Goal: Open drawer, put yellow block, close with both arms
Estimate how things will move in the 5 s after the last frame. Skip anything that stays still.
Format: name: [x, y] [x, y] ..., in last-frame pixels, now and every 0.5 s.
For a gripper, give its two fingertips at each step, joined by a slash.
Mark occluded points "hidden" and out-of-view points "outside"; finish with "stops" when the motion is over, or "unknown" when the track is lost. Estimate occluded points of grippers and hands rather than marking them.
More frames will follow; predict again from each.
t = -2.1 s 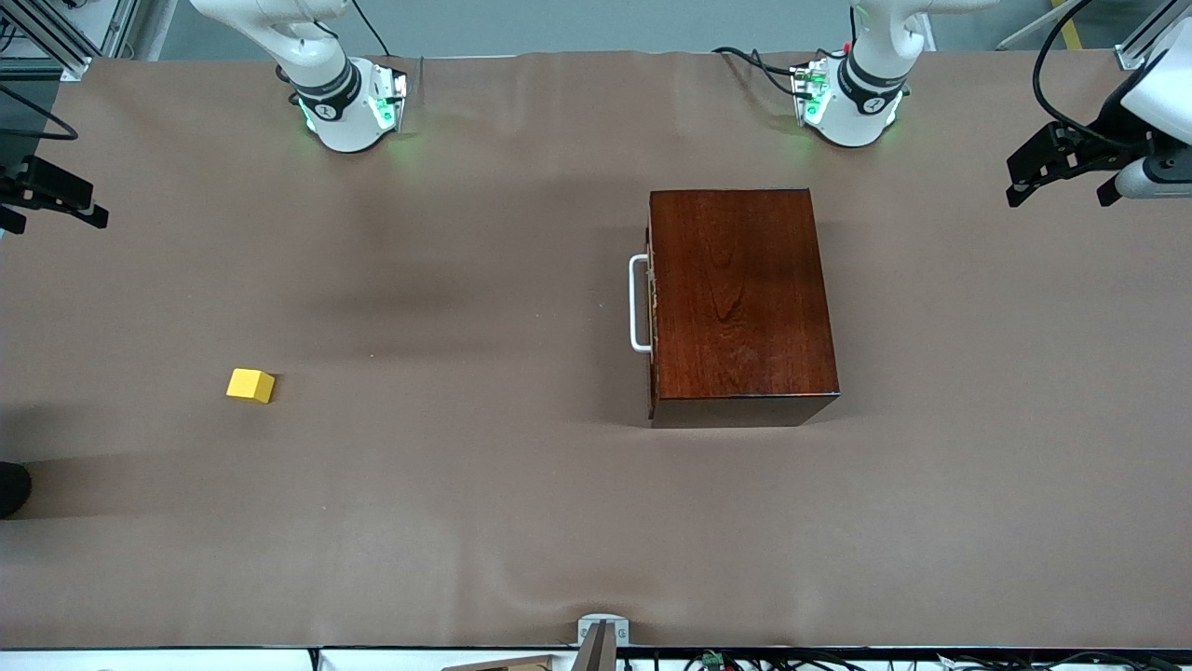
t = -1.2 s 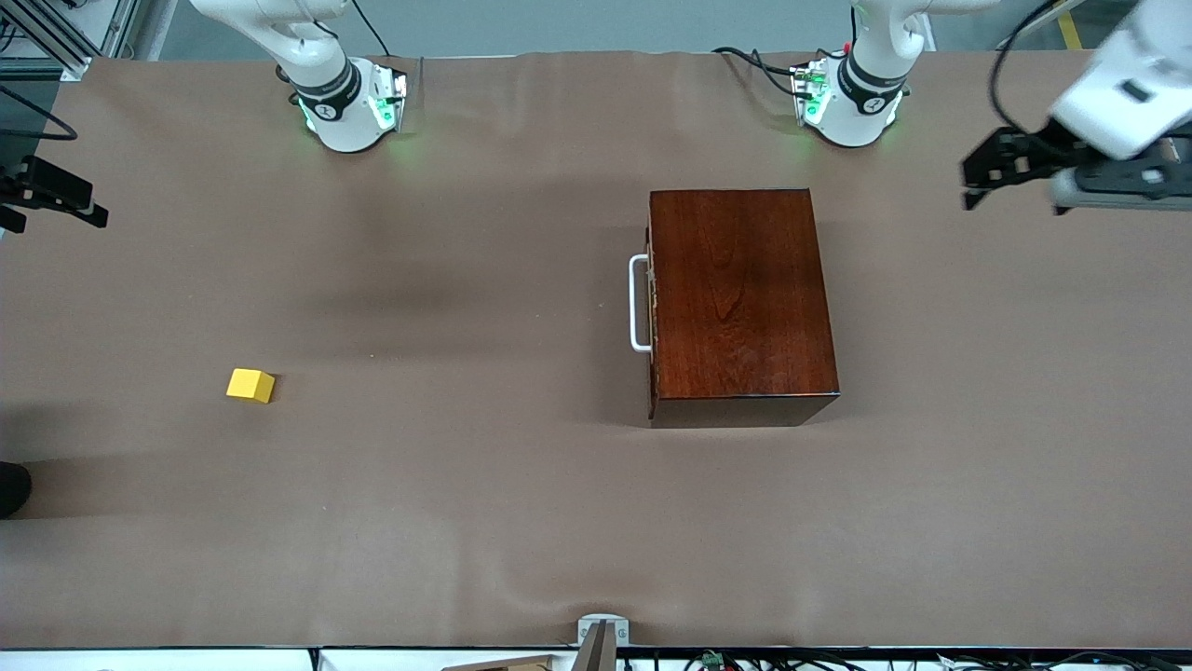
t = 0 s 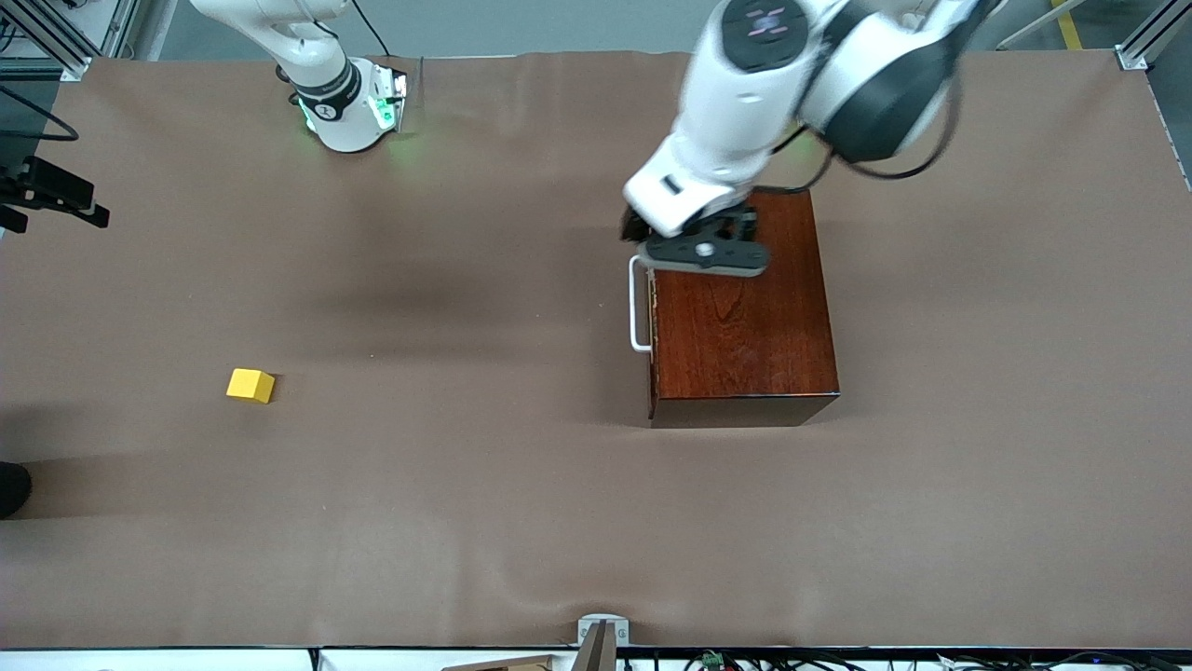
wooden drawer with white handle: [730, 306] [730, 306] [730, 306] [723, 306] [716, 306] [706, 306] [687, 306] [667, 306] [650, 306] [643, 306] [639, 306]
robot's left gripper: [640, 254]/[708, 259] [581, 287]/[642, 283] [577, 298]/[631, 291] [583, 305]/[634, 296] [584, 310]/[635, 301] [556, 310]/[606, 301] [538, 310]/[589, 301] [516, 307]/[568, 301] [497, 302]/[549, 299] stops
robot's right gripper: [29, 225]/[105, 220] [29, 226]/[106, 221] [23, 230]/[100, 227] [23, 239]/[99, 237] [43, 270]/[115, 268] [65, 291]/[134, 289] [86, 315]/[152, 314] [106, 342]/[169, 342] [137, 356]/[195, 357] [158, 367]/[213, 368] [180, 372]/[232, 373]

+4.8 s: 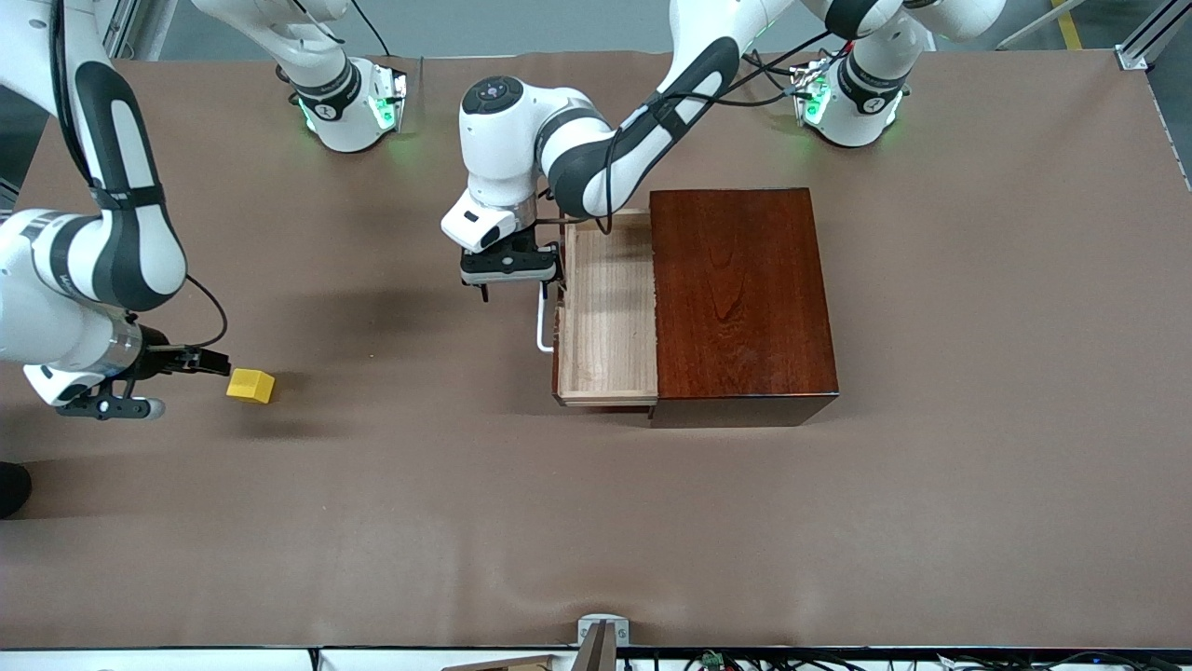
yellow block: [251, 386] [251, 386] [251, 386] [253, 387] [255, 385] [252, 376] [265, 361] [289, 347] [358, 327] [425, 305] [474, 281]
robot's left gripper: [487, 298]/[541, 295] [516, 307]/[578, 297] [705, 317]/[781, 302] [864, 310]/[945, 293] [962, 272]/[1047, 256] [991, 245]/[1077, 232] [1006, 231]/[1091, 217] [1002, 234]/[1087, 221] stops
robot's right gripper: [171, 368]/[224, 370] [195, 376]/[245, 377] [213, 382]/[261, 385] [229, 379]/[265, 382] [237, 380]/[264, 381] [234, 367]/[262, 368] [247, 351]/[277, 354] [274, 335]/[305, 342] [345, 312]/[374, 325] [419, 284]/[444, 304] [472, 260]/[493, 284]

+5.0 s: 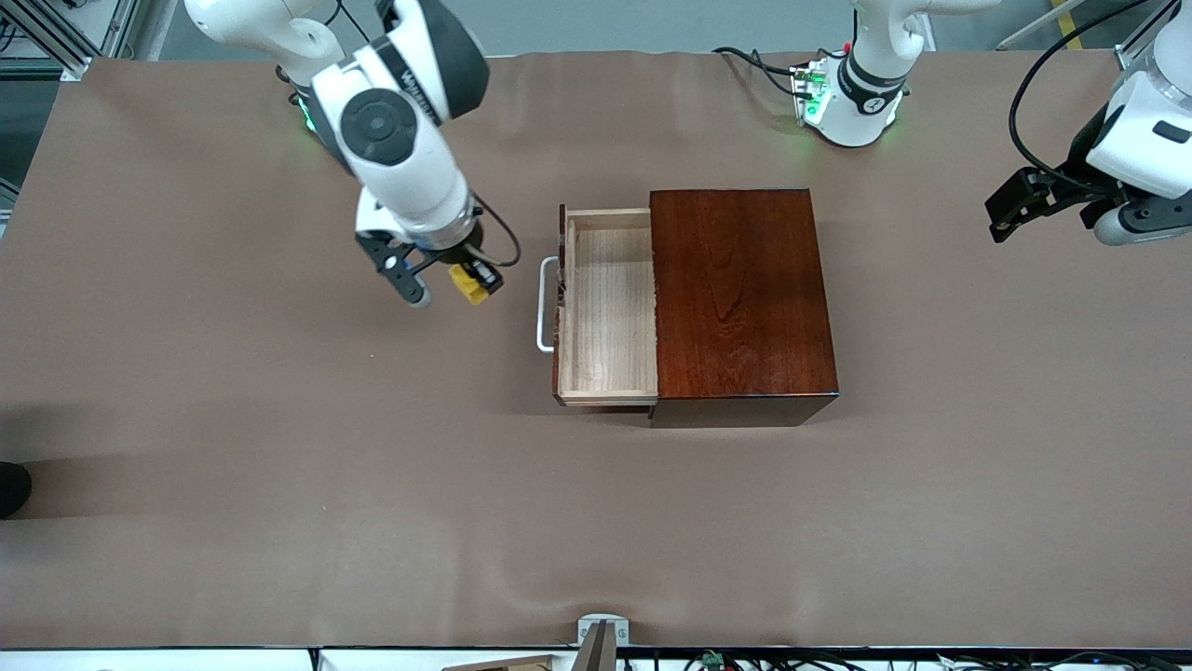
yellow block: [471, 281] [519, 270] [555, 267] [575, 274] [592, 280] stops
robot's left gripper: [998, 236]/[1081, 223] [986, 229]/[1069, 218] [976, 226]/[1059, 216] [970, 225]/[1053, 216] [969, 226]/[1053, 216] [969, 225]/[1052, 215] [963, 223]/[1045, 215] [874, 223]/[954, 225] [713, 247]/[784, 240] [579, 276]/[639, 257] [507, 304]/[557, 277]
robot's right gripper: [468, 261]/[490, 285] [520, 249]/[536, 276] [559, 250]/[569, 279] [584, 253]/[592, 282] [597, 264]/[604, 292] [594, 268]/[601, 299] [596, 264]/[606, 313] [550, 275]/[558, 331] [487, 294]/[501, 354] [397, 295]/[427, 351] [295, 286]/[340, 332]

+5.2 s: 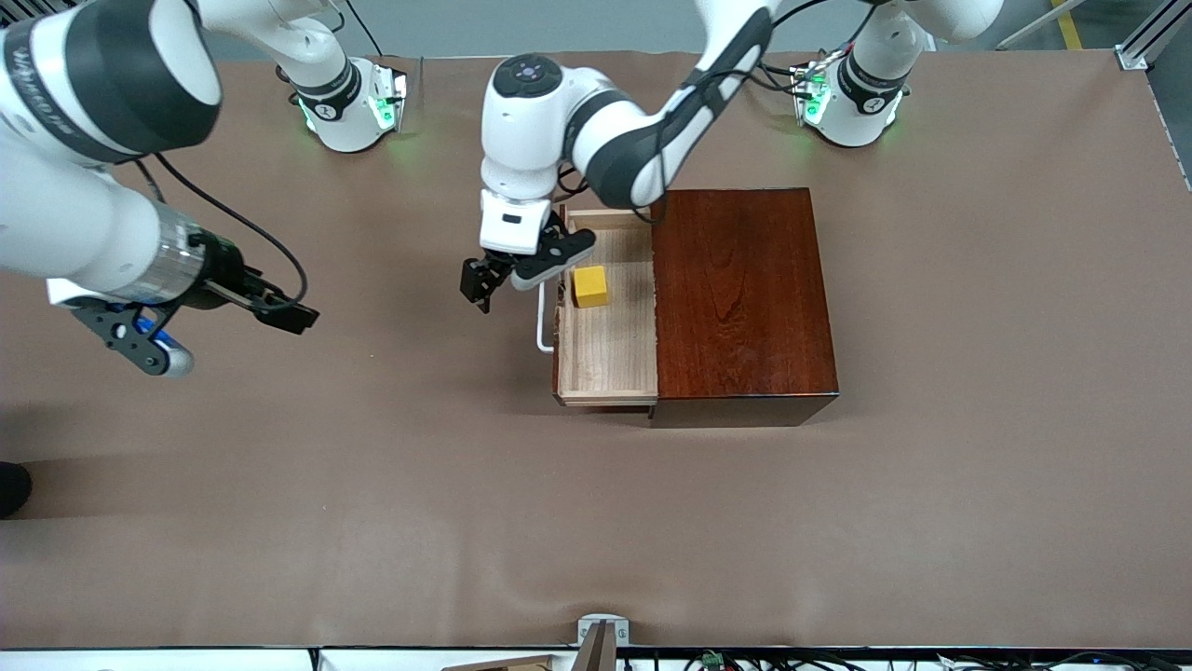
yellow block: [590, 285] [590, 285] [593, 285] [626, 285] hidden hidden hidden hidden hidden hidden hidden
wooden drawer with white handle: [639, 306] [639, 306] [641, 306] [679, 306] [705, 306] [725, 306] stops
robot's left gripper: [485, 309]/[531, 283] [479, 324]/[520, 297] [493, 324]/[531, 294] [524, 332]/[559, 296] [584, 336]/[612, 294] [602, 335]/[628, 292] [587, 330]/[619, 289] [605, 313]/[657, 276] [748, 305]/[814, 275] [884, 286]/[959, 260] [969, 259]/[1052, 245]
robot's right gripper: [261, 280]/[314, 318] [198, 276]/[266, 295] [117, 267]/[196, 267] [57, 247]/[137, 243] [44, 222]/[122, 220] [44, 223]/[122, 220] [11, 225]/[91, 218] [14, 225]/[94, 218] stops

